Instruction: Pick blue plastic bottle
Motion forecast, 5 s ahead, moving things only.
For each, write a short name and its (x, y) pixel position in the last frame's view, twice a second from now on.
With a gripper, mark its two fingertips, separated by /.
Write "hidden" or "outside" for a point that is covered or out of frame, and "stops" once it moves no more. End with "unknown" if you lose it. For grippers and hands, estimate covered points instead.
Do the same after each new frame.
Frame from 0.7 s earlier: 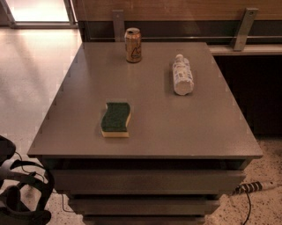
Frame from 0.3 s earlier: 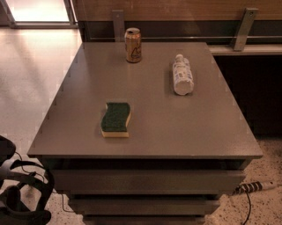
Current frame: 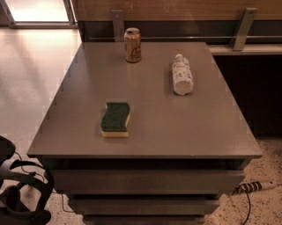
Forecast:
robot gripper: outside (242, 7)/(280, 0) (213, 4)/(278, 0) (183, 14)/(250, 0) (171, 31)/(237, 17) (169, 45)/(232, 35) (163, 46)/(224, 37) (156, 52)/(213, 43) (151, 65)/(203, 59) (156, 70)/(204, 65) (165, 71)/(198, 68)

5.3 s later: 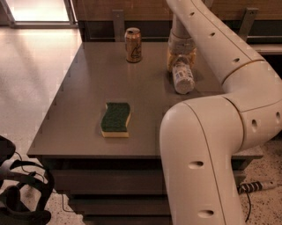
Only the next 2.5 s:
clear plastic bottle with blue label: (182, 75) (182, 74) (180, 72) (181, 68) (193, 63) (201, 59)
robot gripper: (170, 71)/(192, 69) (170, 71)/(191, 68) (167, 68)/(189, 65) (168, 64)/(190, 61) (180, 56)/(202, 55) (188, 51)/(210, 51)

